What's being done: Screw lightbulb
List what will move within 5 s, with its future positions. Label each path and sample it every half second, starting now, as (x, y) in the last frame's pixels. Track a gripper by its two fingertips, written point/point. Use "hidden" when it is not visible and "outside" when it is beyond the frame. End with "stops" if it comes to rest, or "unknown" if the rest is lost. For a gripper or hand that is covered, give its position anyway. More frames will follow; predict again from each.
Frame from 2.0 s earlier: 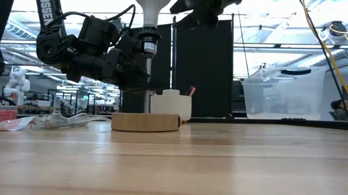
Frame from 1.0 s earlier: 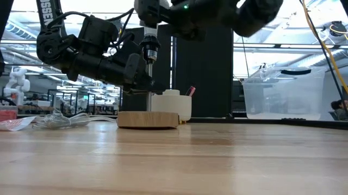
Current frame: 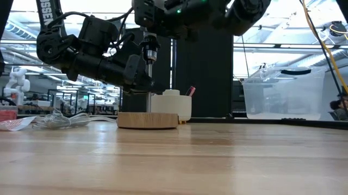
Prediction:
lamp with round wooden base: (148, 90) (148, 90) (147, 89) (143, 87) (135, 85) (130, 82) (132, 83) (140, 86) (147, 89) stops
white lightbulb: (150, 10) (147, 8) (144, 4) (142, 1) (142, 4) (141, 5) (141, 5) (146, 4) (153, 6) stops
robot's left gripper: (162, 96)/(163, 95) (163, 96)/(163, 96) (163, 94)/(163, 94) (158, 90)/(157, 90) (147, 85)/(145, 84) (144, 85)/(143, 84) (151, 89)/(150, 88) (158, 94)/(157, 94) (163, 98)/(163, 98) (163, 95)/(164, 95) (164, 95)/(164, 95)
robot's right gripper: (143, 29)/(152, 32) (142, 29)/(151, 31) (141, 26)/(147, 28) (138, 22)/(140, 25) (139, 10)/(138, 14) (138, 0)/(137, 8) (143, 2)/(142, 15) (158, 30)/(159, 39) (157, 29)/(167, 36) (149, 20)/(162, 31) (146, 14)/(157, 26)

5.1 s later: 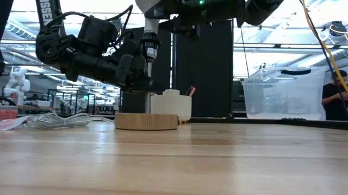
lamp with round wooden base: (147, 89) (147, 89) (140, 87) (135, 85) (135, 85) (143, 88) (149, 90) (150, 91) (153, 91) (153, 90) (149, 88)
white lightbulb: (152, 8) (148, 7) (146, 3) (146, 5) (145, 5) (151, 5) (154, 8) (155, 12) (158, 13) (153, 11) (154, 5)
robot's left gripper: (164, 94)/(164, 94) (162, 96)/(162, 96) (155, 91)/(154, 90) (151, 89)/(149, 89) (154, 92)/(152, 91) (161, 95)/(161, 94) (166, 93)/(167, 93) (165, 93)/(166, 93) (168, 92)/(169, 92) (170, 93)/(170, 93) (167, 89)/(166, 89)
robot's right gripper: (146, 16)/(157, 26) (145, 17)/(150, 23) (144, 8)/(144, 15) outside/(143, 7) outside/(143, 7) (143, 2)/(146, 17) (150, 12)/(162, 21) (153, 17)/(166, 26) (151, 22)/(161, 29) (148, 18)/(153, 24) (149, 7)/(149, 14)

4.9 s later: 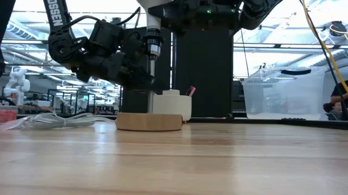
lamp with round wooden base: (151, 89) (142, 85) (141, 84) (148, 87) (151, 89) (152, 90) (152, 90) (153, 90) (150, 88) (139, 84) (139, 84)
robot's left gripper: (168, 91)/(168, 90) (160, 84)/(159, 84) (159, 86)/(158, 85) (166, 92)/(166, 91) (169, 93)/(169, 93) (169, 94)/(169, 94) (169, 94)/(169, 94) (169, 95)/(169, 94) (166, 91)/(166, 91) (154, 83)/(153, 83) (158, 85)/(156, 84)
robot's right gripper: (148, 10)/(149, 17) outside/(150, 3) outside outside/(148, 11) (170, 20)/(171, 29) (153, 23)/(163, 31) (145, 22)/(157, 30) (147, 16)/(156, 21) (142, 12)/(147, 20) outside/(140, 6) outside/(137, 3)

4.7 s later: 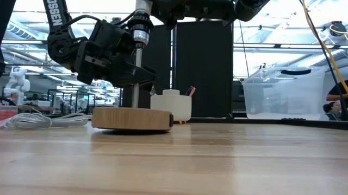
lamp with round wooden base: (135, 83) (142, 85) (147, 86) (152, 87) (153, 86) (148, 85) (140, 81) (137, 77) (135, 72) (134, 70) (133, 67)
white lightbulb: (145, 4) (149, 4) (153, 4) (156, 4) (157, 4) (154, 4) (151, 3) hidden hidden hidden hidden
robot's left gripper: (151, 81)/(149, 80) (161, 87)/(160, 86) (168, 90)/(167, 90) (173, 89)/(173, 89) (173, 88)/(172, 88) (167, 87)/(166, 86) (157, 82)/(155, 82) (156, 71)/(154, 71) (152, 64)/(150, 64) (152, 63)/(150, 63) (151, 60)/(149, 60)
robot's right gripper: outside/(138, 1) (138, 4)/(139, 18) (148, 4)/(152, 18) (141, 8)/(151, 17) (141, 4)/(150, 12) (139, 3)/(145, 11) outside outside outside outside outside

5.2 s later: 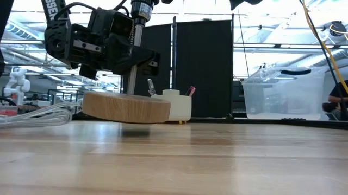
lamp with round wooden base: (132, 66) (141, 76) (152, 82) (158, 84) (163, 85) (167, 86) (167, 86) (167, 86) (163, 86) (157, 83) (149, 82)
white lightbulb: hidden hidden (161, 2) (164, 3) (167, 3) (169, 4) (168, 4) (167, 4) (164, 4) stops
robot's left gripper: (149, 56)/(147, 55) (164, 72)/(162, 71) (175, 90)/(174, 89) (180, 92)/(179, 91) (186, 90)/(185, 90) (187, 91)/(187, 91) (187, 92)/(187, 91) (186, 91)/(186, 90) (183, 88)/(182, 88) (174, 85)/(173, 85) (165, 82)/(163, 81)
robot's right gripper: outside outside outside outside/(165, 4) outside/(180, 15) (156, 16)/(171, 25) (153, 3)/(166, 11) (156, 7)/(164, 13) (153, 10)/(155, 16) (157, 1)/(154, 9) outside

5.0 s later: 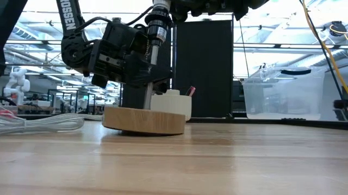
lamp with round wooden base: (149, 82) (147, 81) (155, 83) (160, 84) (164, 84) (161, 83) (156, 83) (155, 83) (154, 82) (157, 83) (152, 82)
robot's left gripper: (165, 82)/(163, 81) (163, 83)/(161, 83) (172, 89)/(171, 89) (182, 91)/(181, 91) (184, 93)/(184, 93) (181, 90)/(181, 90) (171, 85)/(169, 84) (161, 80)/(159, 79) (172, 88)/(171, 88) (178, 91)/(177, 91) (170, 86)/(168, 86)
robot's right gripper: outside outside outside outside outside/(152, 4) outside/(151, 2) outside outside outside outside outside

